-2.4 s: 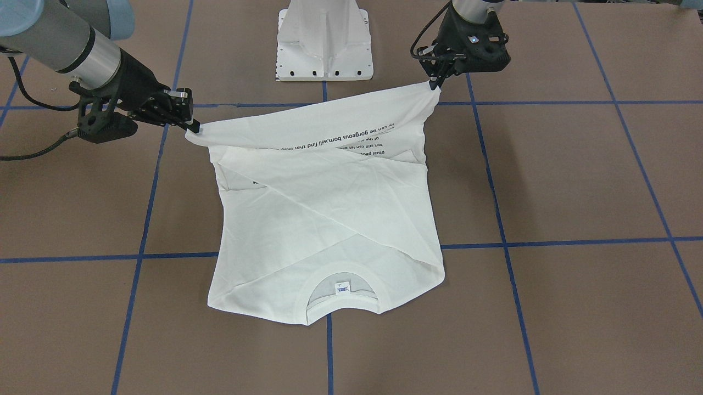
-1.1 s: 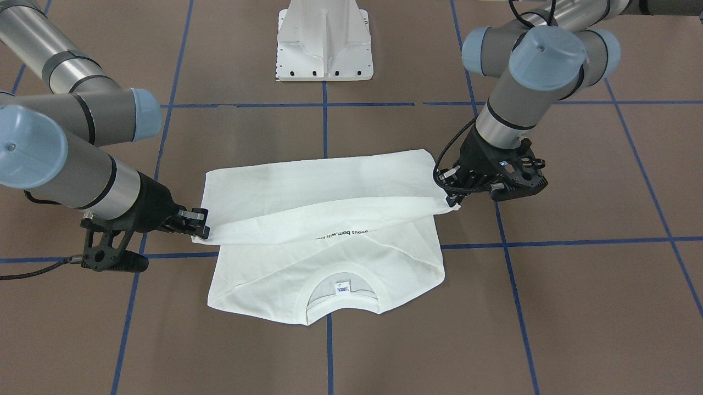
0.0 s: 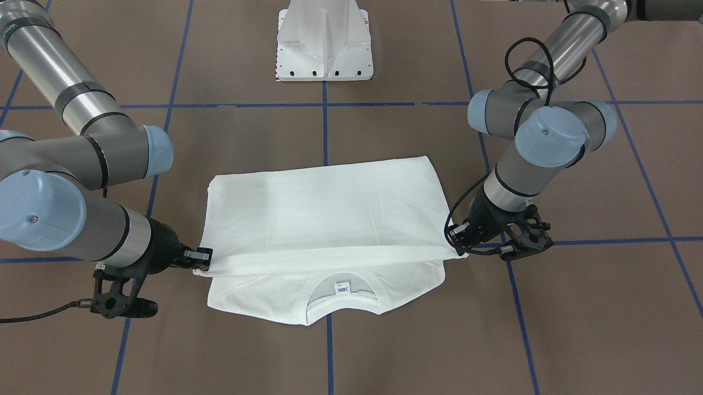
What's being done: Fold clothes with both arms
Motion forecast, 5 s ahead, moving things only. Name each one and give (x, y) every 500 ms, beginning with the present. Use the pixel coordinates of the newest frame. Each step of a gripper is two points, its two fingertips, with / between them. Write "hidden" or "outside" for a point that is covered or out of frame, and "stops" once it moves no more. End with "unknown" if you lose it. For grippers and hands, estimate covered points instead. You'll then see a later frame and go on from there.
white T-shirt: (327, 236) (327, 236) (327, 237) (327, 238) (327, 238) (327, 238) (327, 238) (327, 238) (327, 238) (322, 237) (305, 232)
robot's left gripper: (460, 252)/(459, 252) (459, 252)/(458, 252) (457, 253)/(456, 254) (475, 250)/(444, 259) (477, 250)/(443, 259) (476, 249)/(441, 258) stops
robot's right gripper: (207, 265)/(205, 265) (211, 265)/(209, 265) (214, 265)/(209, 265) (224, 267)/(191, 265) (227, 224)/(187, 223) (234, 200)/(197, 198) (234, 189)/(198, 187) (241, 182)/(207, 181) (240, 184)/(209, 182) (228, 186)/(221, 186) (212, 184)/(210, 184)

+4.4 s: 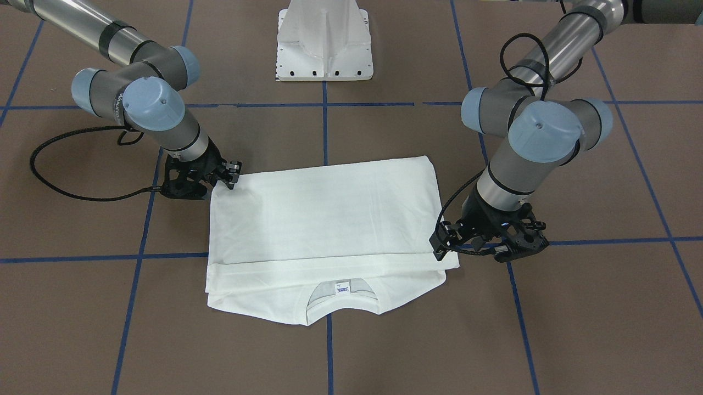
white T-shirt: (327, 238) (310, 234) (292, 227) (266, 199) (255, 182) (250, 169) (244, 156) (243, 153) (243, 153) (247, 154) (252, 155)
robot's left gripper: (472, 249)/(438, 257) (471, 249)/(438, 257) (468, 249)/(437, 257) (466, 243)/(429, 251) (447, 226)/(408, 231) (436, 219)/(397, 222) (406, 186)/(370, 188) (373, 146)/(342, 152) (367, 141)/(341, 147) (366, 144)/(346, 150) (358, 149)/(354, 150)
robot's right gripper: (235, 186)/(214, 185) (219, 187)/(218, 187) (188, 173)/(187, 173) (180, 127)/(179, 127) (200, 72)/(199, 72) (222, 49)/(210, 50) (236, 72)/(204, 74) (232, 92)/(197, 94) stops

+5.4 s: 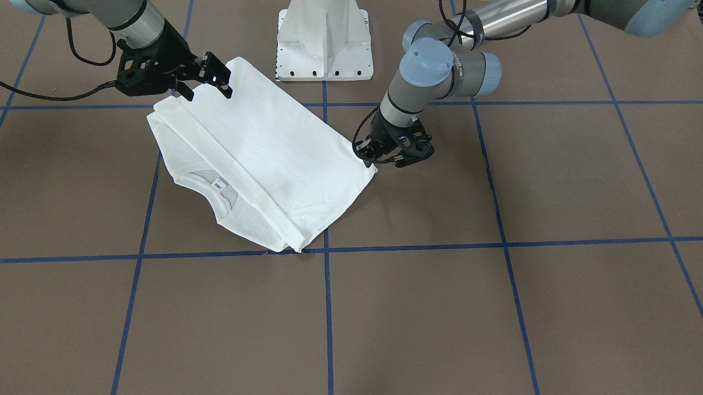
white T-shirt: (256, 157) (277, 182) (299, 208) (316, 228) (322, 236) (326, 240) stops
robot's left gripper: (367, 165)/(366, 165) (396, 197)/(395, 198) (407, 251)/(406, 251) (404, 304)/(404, 304) (402, 324)/(400, 325) (429, 324)/(390, 330) (451, 294)/(411, 296) (465, 238)/(426, 234) (454, 201)/(414, 197) stops
robot's right gripper: (230, 96)/(194, 99) (232, 104)/(196, 107) (224, 117)/(188, 119) (221, 123)/(184, 124) (221, 126)/(184, 126) (228, 131)/(190, 133) (249, 144)/(210, 147) (285, 149)/(245, 154) (307, 143)/(271, 151) stops

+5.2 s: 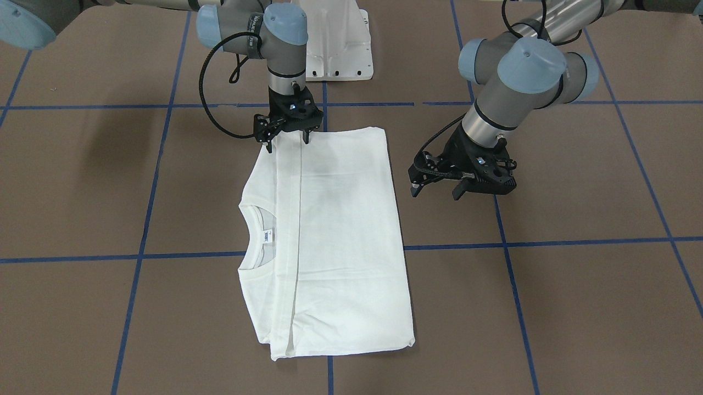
robot's left gripper: (452, 198)/(414, 195) (452, 197)/(413, 194) (449, 196)/(411, 192) (446, 196)/(407, 192) (443, 196)/(405, 191) (439, 195)/(401, 190) (439, 195)/(401, 190) (440, 196)/(402, 190) (441, 199)/(402, 194) stops
robot's right gripper: (304, 143)/(271, 151) (302, 143)/(269, 151) (295, 146)/(262, 155) (284, 149)/(250, 158) (276, 150)/(241, 159) (247, 143)/(210, 151) (266, 148)/(227, 157) (299, 176)/(261, 187) (305, 194)/(271, 204) (296, 205)/(282, 209) (299, 205)/(284, 209)

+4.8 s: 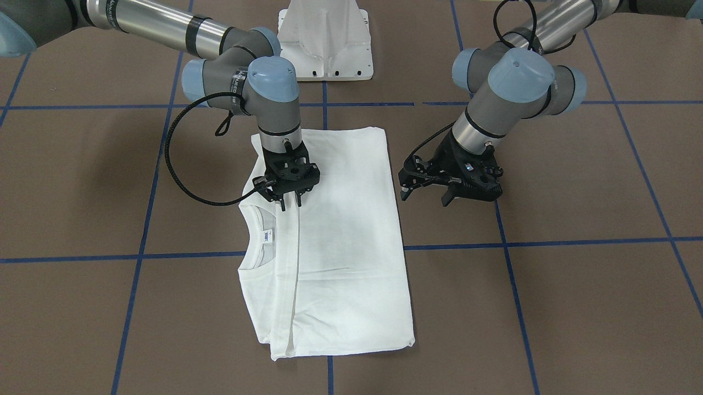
robot's left gripper: (441, 204)/(403, 198) (441, 204)/(404, 199) (441, 205)/(404, 199) (441, 205)/(403, 199) (440, 205)/(402, 199) (439, 204)/(401, 199) (439, 204)/(401, 199) (437, 204)/(400, 198) (435, 201)/(397, 195) (409, 161)/(375, 159) (385, 122)/(357, 129)
robot's right gripper: (298, 205)/(283, 209) (299, 205)/(285, 209) (298, 205)/(287, 208) (293, 206)/(292, 206) (278, 202)/(277, 202) (265, 203)/(264, 203) (254, 208)/(253, 208) (250, 207)/(246, 208) (272, 189)/(238, 199) (272, 164)/(232, 175) (273, 149)/(234, 158)

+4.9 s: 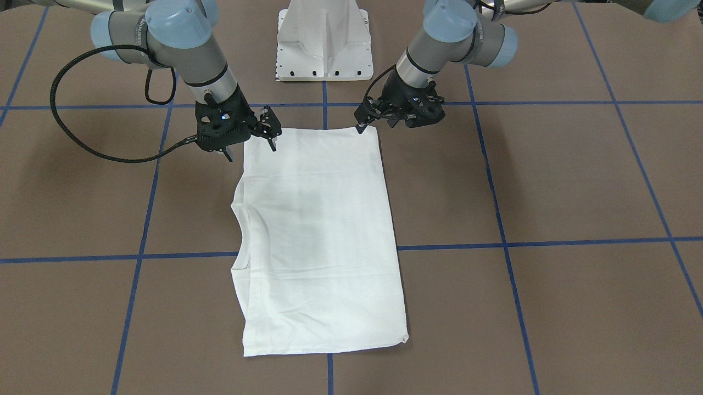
robot's right gripper: (273, 150)/(234, 159) (275, 146)/(237, 151) (281, 143)/(250, 134) (278, 138)/(251, 123) (279, 139)/(252, 123) (282, 141)/(254, 126) (282, 143)/(254, 128) (281, 145)/(254, 130) (279, 143)/(264, 135) (278, 141)/(276, 140) (283, 138)/(281, 137)

